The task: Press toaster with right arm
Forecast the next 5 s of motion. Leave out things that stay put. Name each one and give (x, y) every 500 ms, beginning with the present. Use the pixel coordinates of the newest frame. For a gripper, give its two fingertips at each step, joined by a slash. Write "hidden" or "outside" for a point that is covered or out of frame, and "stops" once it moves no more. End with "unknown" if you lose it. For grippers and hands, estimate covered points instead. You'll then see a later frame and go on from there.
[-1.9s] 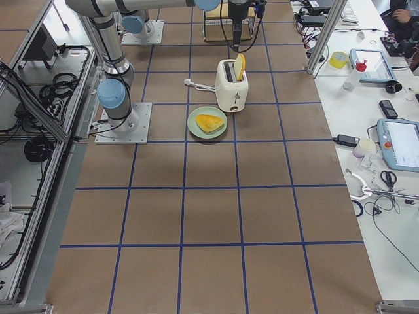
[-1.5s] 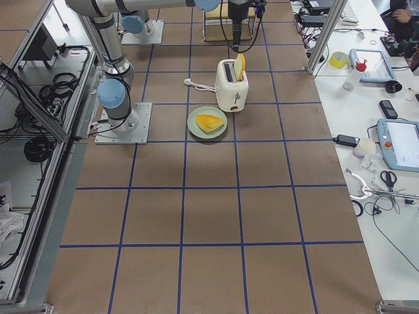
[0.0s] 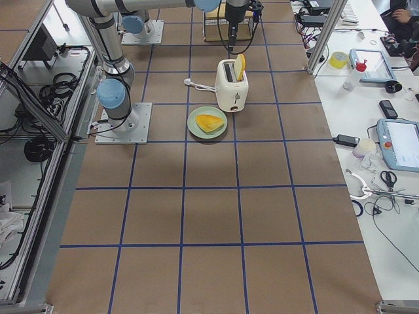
robot's right gripper: (231, 44)/(230, 51) (232, 51)/(232, 51) (238, 69)/(238, 69) (242, 83)/(242, 83) (243, 88)/(243, 88) (242, 91)/(242, 91) (240, 94)/(240, 94) (240, 95)/(240, 95) (240, 96)/(240, 96) (239, 98)/(239, 98) (238, 99)/(238, 99)

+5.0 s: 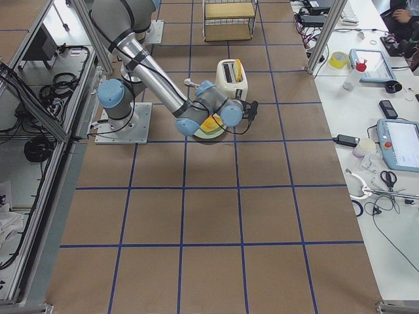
robot's right gripper: (238, 99)/(238, 99) (238, 100)/(238, 100) (238, 100)/(238, 100) (238, 100)/(238, 100) (239, 98)/(239, 98) (242, 99)/(242, 99) (247, 85)/(247, 85) (239, 61)/(239, 61) (229, 45)/(229, 45) (229, 45)/(229, 45) (235, 40)/(235, 47)

